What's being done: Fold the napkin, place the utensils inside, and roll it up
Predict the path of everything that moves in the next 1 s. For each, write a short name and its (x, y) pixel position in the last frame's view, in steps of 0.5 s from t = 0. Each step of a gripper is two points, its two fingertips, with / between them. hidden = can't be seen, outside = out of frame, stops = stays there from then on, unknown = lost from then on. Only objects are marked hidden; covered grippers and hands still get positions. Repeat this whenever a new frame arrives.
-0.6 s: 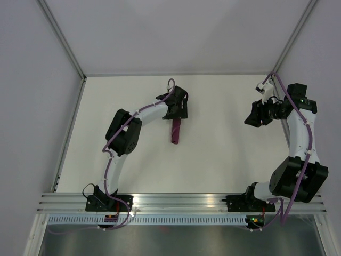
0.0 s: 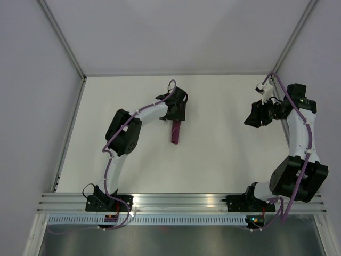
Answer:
robot's left gripper: (166, 120)/(180, 120) (155, 110)/(172, 111) (138, 130)/(155, 133)

